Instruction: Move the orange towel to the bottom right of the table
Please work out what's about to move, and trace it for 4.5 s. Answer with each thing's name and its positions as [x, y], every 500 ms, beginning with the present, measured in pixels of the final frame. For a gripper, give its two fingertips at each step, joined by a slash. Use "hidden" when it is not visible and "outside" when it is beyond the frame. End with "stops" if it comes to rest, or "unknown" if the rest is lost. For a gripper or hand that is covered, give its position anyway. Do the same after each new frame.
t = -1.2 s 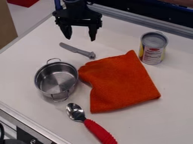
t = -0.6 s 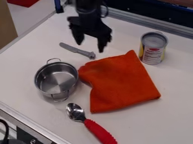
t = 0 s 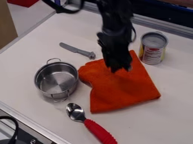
orange towel: [118, 82] [118, 82] [119, 82] [120, 83] [125, 86] [136, 93] [146, 100] [145, 100] [137, 96] [137, 100]
black robot gripper: [108, 66]/[114, 72] [118, 84]/[120, 87] [119, 88]/[122, 89] [122, 88]/[125, 89] [128, 91]/[132, 92] [141, 97]/[145, 98] [154, 104]/[158, 104] [151, 97]/[165, 96] [138, 81]/[167, 79] [138, 83]/[171, 85]

